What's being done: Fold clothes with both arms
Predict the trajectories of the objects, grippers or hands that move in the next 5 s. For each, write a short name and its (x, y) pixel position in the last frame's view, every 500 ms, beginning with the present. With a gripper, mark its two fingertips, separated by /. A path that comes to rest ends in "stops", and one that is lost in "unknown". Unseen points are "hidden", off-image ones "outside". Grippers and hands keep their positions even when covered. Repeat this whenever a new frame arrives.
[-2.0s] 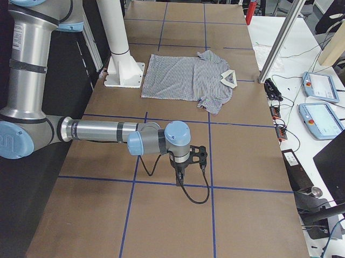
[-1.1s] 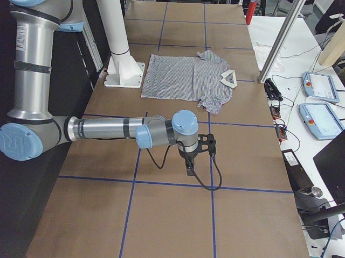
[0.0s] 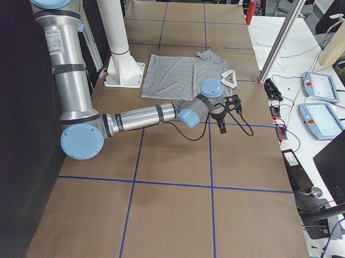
robot's right gripper: (219, 117)/(223, 132) (223, 99)/(224, 111) (220, 104)/(222, 113) (218, 107)/(219, 115) (216, 110)/(216, 117) (214, 111)/(215, 117) (214, 111)/(214, 111) (214, 100)/(214, 100) (215, 85)/(215, 85) (216, 81)/(216, 81) (218, 75)/(217, 80)

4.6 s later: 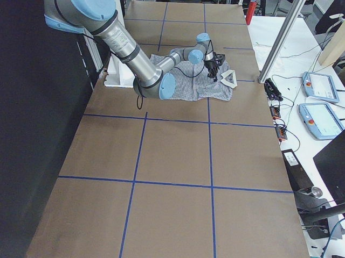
robot's left gripper: outside outside (214, 3)/(208, 8) (216, 16)/(213, 19) (212, 36)/(211, 39) (210, 44)/(210, 47) (210, 47)/(210, 50) (209, 49)/(209, 52) stops
robot's right gripper: (216, 81)/(216, 81) (220, 74)/(218, 80) (231, 82)/(233, 92) (237, 109)/(243, 122) (235, 122)/(241, 136) (233, 123)/(239, 137) (233, 123)/(239, 138) (232, 125)/(237, 139) (230, 125)/(236, 140) stops

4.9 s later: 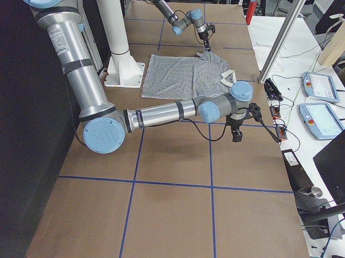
robot's left gripper: (209, 52)/(209, 52) (210, 52)/(210, 52) (210, 60)/(210, 60) (211, 66)/(211, 67) (209, 60)/(208, 66) (201, 51)/(199, 56) (189, 44)/(186, 49) (171, 46)/(170, 50) (156, 53)/(156, 56) (153, 55)/(153, 57) (152, 55)/(152, 58)
robot's right gripper: (229, 126)/(234, 141) (229, 125)/(234, 140) (229, 124)/(235, 139) (229, 124)/(235, 139) (228, 117)/(233, 132) (210, 93)/(212, 106) (179, 78)/(176, 89) (158, 78)/(154, 88) (154, 78)/(150, 88) stops

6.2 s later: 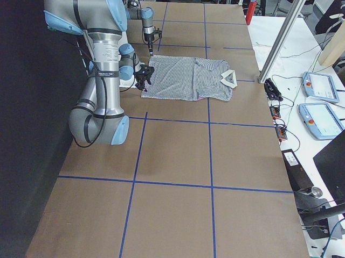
striped polo shirt: (188, 78) (188, 78) (188, 78) (188, 78) (188, 78) (187, 78) (185, 76) (181, 74) (182, 74) (188, 75) (193, 77)
robot's left gripper: (152, 57)/(152, 57) (151, 56)/(151, 56) (151, 56)/(151, 56) (151, 56)/(151, 56) (151, 56)/(151, 56) (151, 56)/(151, 56) (151, 52)/(151, 52) (144, 35)/(144, 35) (155, 33)/(155, 33) (181, 35)/(181, 35) (197, 39)/(197, 39)
robot's right gripper: (150, 85)/(146, 92) (147, 90)/(144, 96) (146, 93)/(143, 98) (146, 93)/(143, 98) (145, 93)/(142, 98) (144, 95)/(144, 95) (145, 87)/(145, 87) (140, 70)/(140, 70) (149, 64)/(149, 64) (172, 65)/(172, 65) (194, 76)/(194, 76)

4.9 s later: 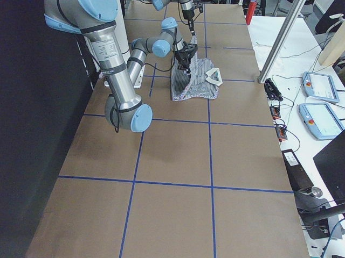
robot's left gripper: (193, 36)/(193, 36) (204, 47)/(204, 47) (206, 53)/(206, 53) (206, 55)/(206, 56) (206, 54)/(206, 56) (201, 46)/(199, 51) (192, 46)/(189, 50) (183, 53)/(181, 56) (179, 56)/(178, 58) (177, 57)/(177, 59) (176, 58)/(176, 60)
robot's right gripper: (189, 73)/(189, 73) (205, 85)/(205, 85) (210, 93)/(210, 93) (210, 97)/(210, 97) (211, 96)/(209, 100) (213, 92)/(210, 101) (212, 94)/(211, 104) stops

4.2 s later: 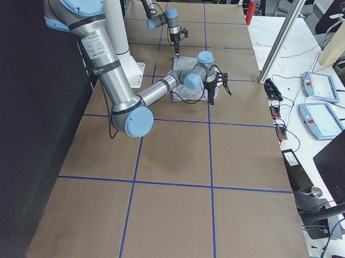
striped polo shirt: (195, 78) (195, 78) (195, 78) (195, 75) (194, 71) (202, 67) (210, 63) stops
robot's left gripper: (178, 56)/(178, 59) (176, 57)/(176, 60) (176, 59)/(176, 59) (176, 55)/(176, 55) (195, 48)/(195, 48) (227, 45)/(227, 45) (235, 43)/(234, 45) (235, 35)/(233, 42) stops
robot's right gripper: (213, 94)/(213, 104) (213, 94)/(212, 105) (213, 95)/(212, 105) (213, 95)/(212, 105) (213, 95)/(212, 105) (213, 95)/(212, 105) (213, 92)/(212, 103) (217, 77)/(213, 86) (218, 71)/(214, 77) (214, 72)/(211, 77) (213, 73)/(209, 78)

